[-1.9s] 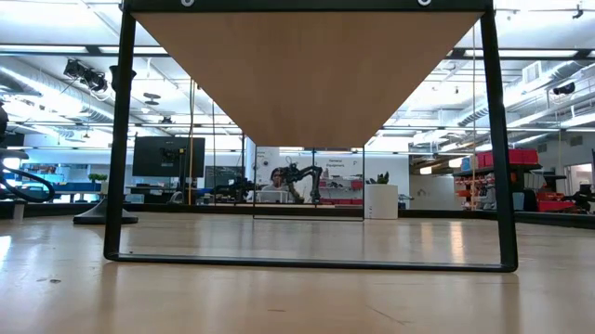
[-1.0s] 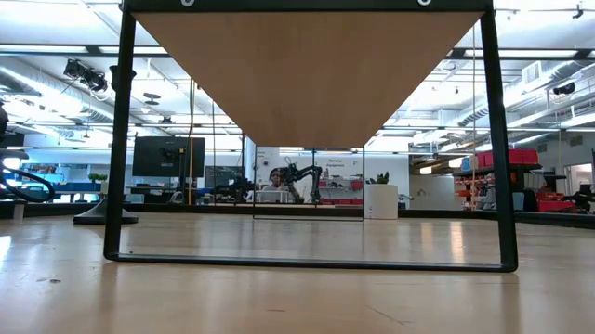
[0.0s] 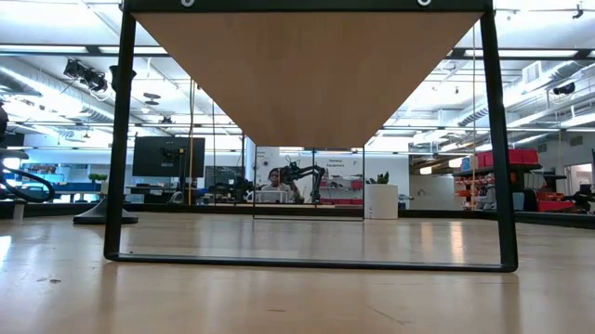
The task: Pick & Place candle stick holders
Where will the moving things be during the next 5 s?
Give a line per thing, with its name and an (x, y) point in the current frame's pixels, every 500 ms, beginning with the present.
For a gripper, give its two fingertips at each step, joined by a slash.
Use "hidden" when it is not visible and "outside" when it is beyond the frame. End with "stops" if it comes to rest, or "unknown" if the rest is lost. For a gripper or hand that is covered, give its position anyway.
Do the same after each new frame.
robot's left gripper: (223, 41)/(223, 29) (223, 41)/(223, 29) (223, 41)/(223, 29) (222, 41)/(222, 28) (221, 42)/(222, 29) (188, 57)/(189, 46) (140, 86)/(141, 76) (133, 82)/(131, 71) (124, 88)/(120, 78) stops

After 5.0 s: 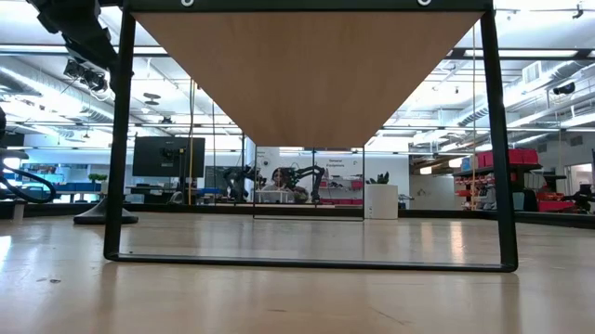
black candlestick holder: (112, 146) (112, 146) (112, 146) (112, 146) (117, 146) (116, 146) (111, 146) (111, 146) (110, 146) (118, 130) (127, 37)
robot's left gripper: (127, 87)/(123, 78) (120, 86)/(115, 75) (111, 82)/(106, 70) (115, 101)/(111, 93) (121, 140)/(116, 135) (131, 141)/(129, 139) (125, 146)/(123, 143) (139, 135)/(139, 133) (140, 134)/(140, 133) (148, 121)/(148, 120) outside

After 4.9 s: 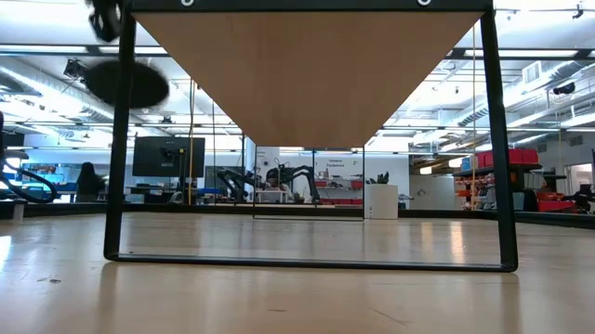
robot's left gripper: (162, 28)/(161, 27) outside outside outside outside outside outside outside outside outside outside

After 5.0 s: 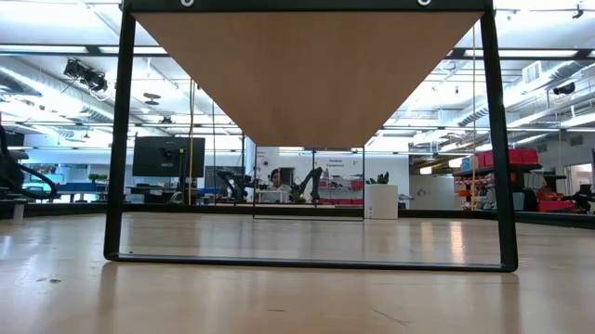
robot's left gripper: outside outside (167, 35)/(164, 22) (162, 92)/(152, 84) (166, 81)/(146, 74) (181, 94)/(166, 81) (173, 77)/(159, 63) (154, 35)/(137, 17) (156, 90)/(138, 77) stops
robot's right gripper: outside outside (448, 18)/(444, 28) (453, 55)/(449, 65) (452, 85)/(447, 94) (448, 112)/(447, 123) stops

